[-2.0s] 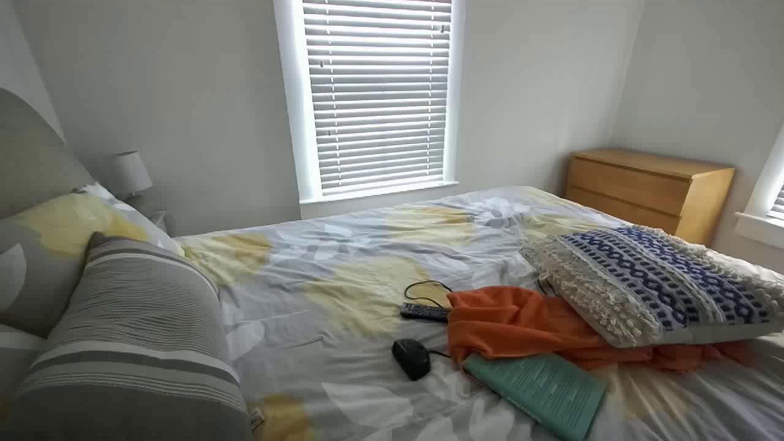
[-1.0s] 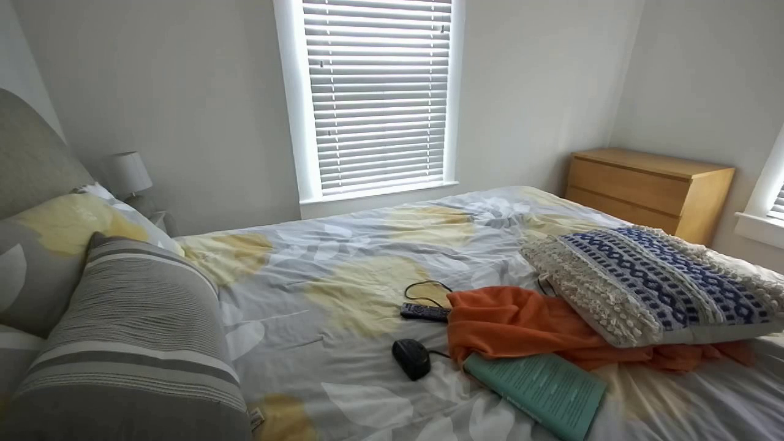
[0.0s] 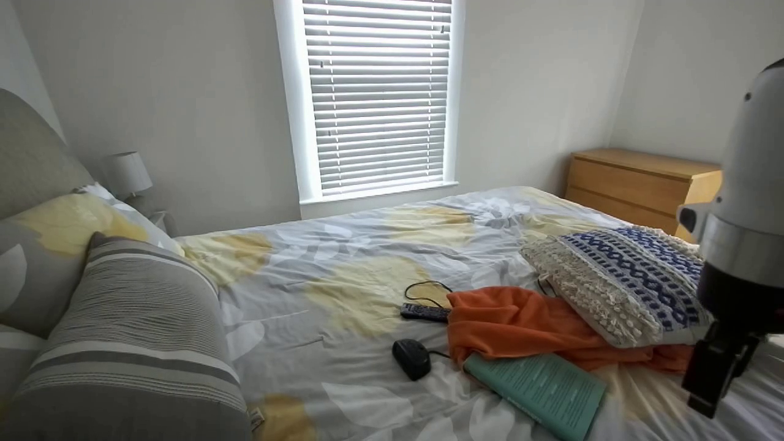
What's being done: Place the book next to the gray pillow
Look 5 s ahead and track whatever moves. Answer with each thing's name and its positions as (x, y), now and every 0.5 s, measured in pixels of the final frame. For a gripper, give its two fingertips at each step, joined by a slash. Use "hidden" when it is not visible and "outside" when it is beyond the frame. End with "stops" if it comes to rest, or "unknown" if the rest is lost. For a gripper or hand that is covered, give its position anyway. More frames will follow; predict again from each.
gripper: (731, 365)/(701, 408) (643, 350)/(605, 384) (617, 346)/(580, 377) (616, 341)/(579, 373) (577, 343)/(546, 381) (562, 366)/(531, 404) (557, 379)/(526, 415) (555, 386)/(525, 422) (554, 386)/(530, 424) (559, 381)/(538, 420) (559, 390)/(546, 416)

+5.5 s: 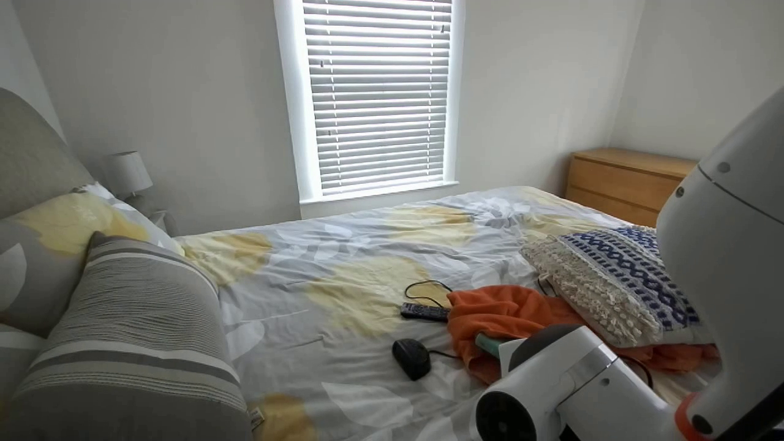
teal book: (539, 372) (555, 341) (567, 313) (547, 309) (527, 305) (523, 307) (499, 301) (449, 304) (401, 338) (352, 371) (349, 373)
gripper: (559, 379)/(552, 392) (576, 352)/(569, 363) (588, 312)/(578, 321) (562, 286)/(550, 293) (546, 278)/(535, 282) (545, 281)/(534, 285) (520, 258)/(510, 259) (470, 269)/(461, 266) (414, 303)/(406, 298) (387, 341)/(379, 335) (387, 339)/(380, 332)

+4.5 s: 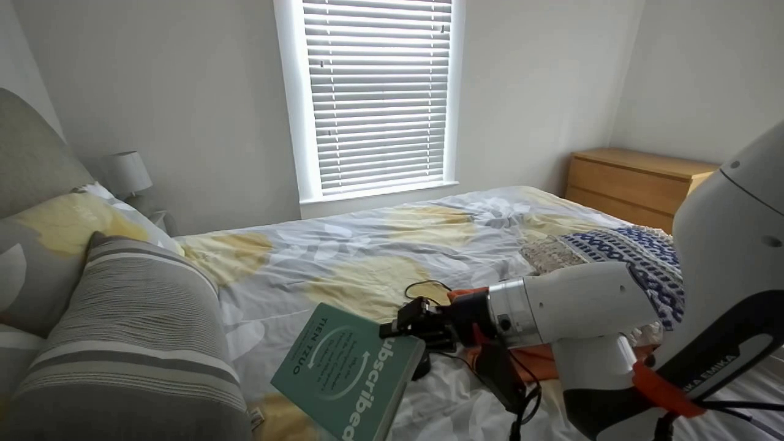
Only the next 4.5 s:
teal book: (349, 374) (349, 372) (322, 402) (310, 434) (310, 440) stops
gripper: (387, 341)/(380, 335) (387, 339)/(380, 333) (369, 373)/(362, 366) (354, 415)/(347, 406) outside/(349, 431) outside outside/(427, 435) (519, 374)/(482, 378) (529, 313)/(497, 333) (534, 281)/(505, 310)

